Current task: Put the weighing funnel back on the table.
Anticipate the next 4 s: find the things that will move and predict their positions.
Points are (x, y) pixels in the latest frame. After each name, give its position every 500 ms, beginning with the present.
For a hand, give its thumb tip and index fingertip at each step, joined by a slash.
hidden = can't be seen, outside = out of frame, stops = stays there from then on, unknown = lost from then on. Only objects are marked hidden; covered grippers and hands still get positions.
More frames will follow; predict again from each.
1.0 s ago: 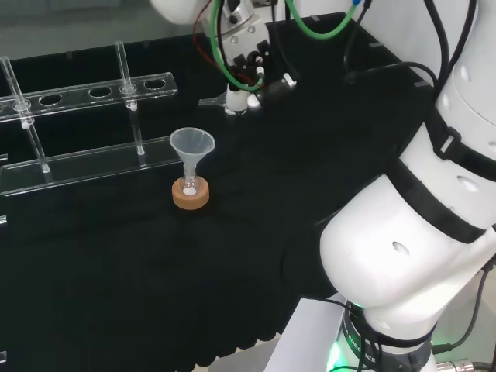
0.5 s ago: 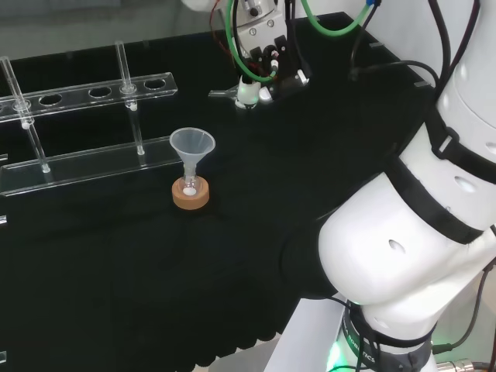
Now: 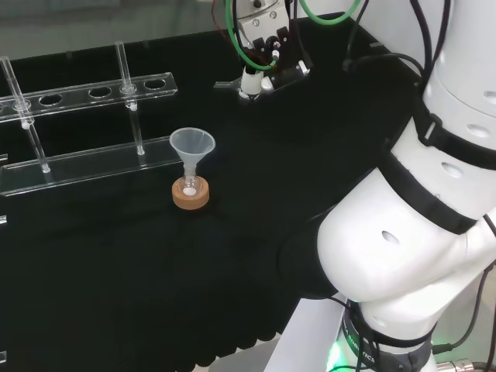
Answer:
glass weighing funnel: (239, 88) (238, 103) (236, 118) (235, 133) (233, 136) (232, 138) stops
robot hand: (249, 95)/(248, 84) (246, 108)/(245, 98) (244, 121)/(242, 112) (241, 135)/(239, 126) (239, 137)/(238, 128) (237, 140)/(236, 130) (235, 143)/(234, 133) (234, 138)/(232, 122) (233, 133)/(230, 111)

